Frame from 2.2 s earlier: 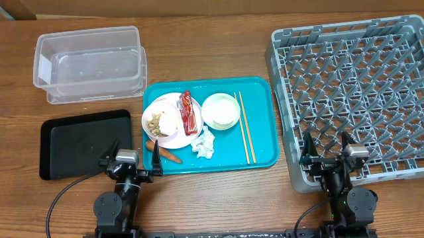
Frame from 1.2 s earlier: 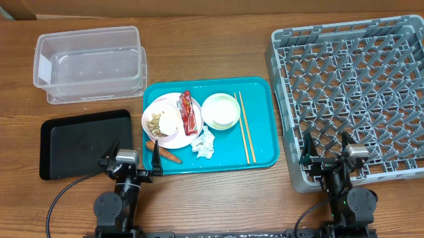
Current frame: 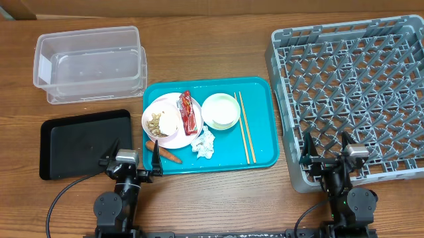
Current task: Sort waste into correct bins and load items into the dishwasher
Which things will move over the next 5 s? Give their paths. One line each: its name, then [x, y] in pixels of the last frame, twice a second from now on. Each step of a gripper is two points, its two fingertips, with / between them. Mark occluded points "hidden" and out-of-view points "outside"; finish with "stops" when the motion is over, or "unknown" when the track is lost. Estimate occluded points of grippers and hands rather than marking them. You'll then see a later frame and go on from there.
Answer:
robot's left gripper: [121, 138]/[156, 141] [121, 138]/[156, 141] [121, 138]/[156, 141] [121, 138]/[156, 141] [121, 138]/[156, 141] [120, 138]/[156, 141] [121, 140]/[155, 141] [116, 135]/[152, 133] [118, 134]/[153, 129] [127, 110]/[160, 103] [147, 118]/[169, 114]
robot's right gripper: [308, 133]/[343, 132] [308, 133]/[343, 132] [308, 133]/[343, 132] [308, 133]/[343, 132] [308, 133]/[343, 132] [308, 133]/[343, 132] [311, 134]/[347, 134] [317, 120]/[355, 122] stops

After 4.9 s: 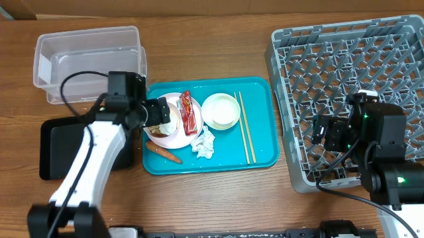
white folded napkin: [169, 123] [169, 123] [169, 123] [169, 123] [169, 123] [169, 123] [167, 125] [154, 109] [139, 89] [126, 73] [126, 73]
robot's left gripper: [144, 116]/[168, 111] [153, 123]/[171, 119] [163, 121]/[172, 119] [160, 115]/[170, 114] [159, 120]/[170, 119] [160, 121]/[169, 120] [166, 124]/[166, 124] [128, 65]/[128, 64] [102, 51]/[112, 47] [140, 64]/[157, 61] [187, 97]/[201, 97]

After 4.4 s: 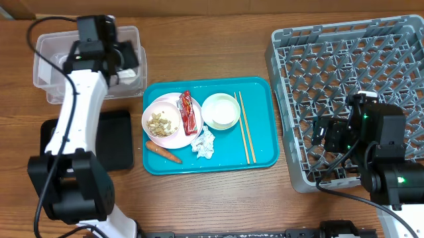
red snack wrapper: [187, 113] [187, 113] [187, 113] [186, 113] [148, 66] [117, 63] [89, 71] [83, 73] stops
crumpled white paper: [203, 143] [203, 143] [203, 143] [203, 143] [203, 143] [203, 143] [203, 143] [203, 143] [203, 143] [203, 143] [197, 136]
robot's left gripper: [123, 59]/[139, 54] [186, 91]/[200, 91] [179, 98]/[195, 97] [188, 99]/[188, 99] [150, 38]/[150, 38] [84, 38]/[97, 31] [136, 79]/[154, 72] [189, 117]/[206, 120] [189, 136]/[212, 143] [186, 139]/[207, 143] [198, 146]/[199, 146]

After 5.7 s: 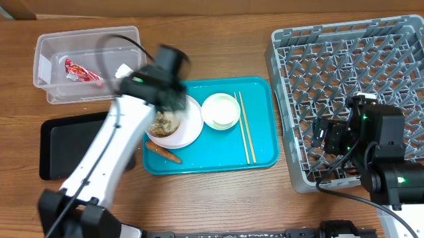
crumpled white paper: [174, 111] hidden hidden [103, 75] stops
white cup: [222, 110] [222, 110] [222, 110] [222, 110] [221, 109] [232, 81] [257, 72] [270, 78] [272, 80] [276, 87] [275, 87]
robot's left gripper: [170, 100]/[170, 100] [93, 47]/[102, 43] [132, 58]/[151, 53] [201, 100]/[217, 101] [212, 114]/[213, 114] [213, 66]/[213, 66] [247, 75]/[247, 75] [257, 81]/[257, 81] [257, 82]/[257, 82] [261, 89]/[261, 89] [260, 90]/[260, 90]
robot's right gripper: [314, 124]/[352, 127] [314, 124]/[352, 127] [314, 124]/[352, 127] [314, 124]/[352, 127] [314, 124]/[352, 127] [318, 88]/[356, 92] [266, 98]/[283, 76] [266, 102]/[277, 77] [273, 103]/[285, 73] [273, 106]/[283, 74] [273, 106]/[281, 78]

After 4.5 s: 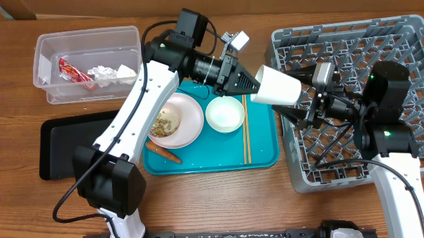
white cup: [276, 87] [275, 87] [275, 87] [283, 82] [329, 75] [393, 91] [411, 122] [408, 130] [405, 132] stops
robot's left gripper: [261, 89]/[261, 89] [260, 90]/[260, 90] [260, 89]/[261, 89] [236, 89]/[246, 87] [168, 90]/[183, 87] [136, 81]/[155, 79] [136, 82]/[154, 79] [136, 82]/[154, 79] [138, 83]/[159, 79] [148, 87]/[170, 84] [148, 88]/[170, 84]
robot's right gripper: [273, 106]/[283, 74] [273, 106]/[281, 78] [274, 105]/[281, 80] [278, 91]/[290, 74] [318, 85]/[340, 87] [401, 93]/[421, 109] [410, 113]/outside [406, 123]/outside [402, 100]/[423, 124] [297, 72]/[321, 73] [239, 104]/[259, 101]

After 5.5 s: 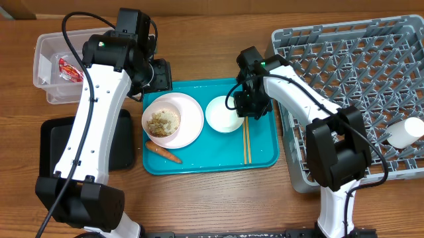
small white bowl: [225, 114] [226, 117] [263, 73] [316, 12] hidden hidden [382, 53] hidden [388, 69] hidden hidden
robot's right gripper: [241, 116]/[249, 115] [245, 116]/[245, 116] [271, 67]/[271, 67] [419, 15]/[419, 15] outside [412, 63]/[412, 63] [370, 69]/[399, 75] [363, 45]/[402, 58] [348, 55]/[356, 57] [349, 63]/[357, 64] [378, 80]/[385, 82]

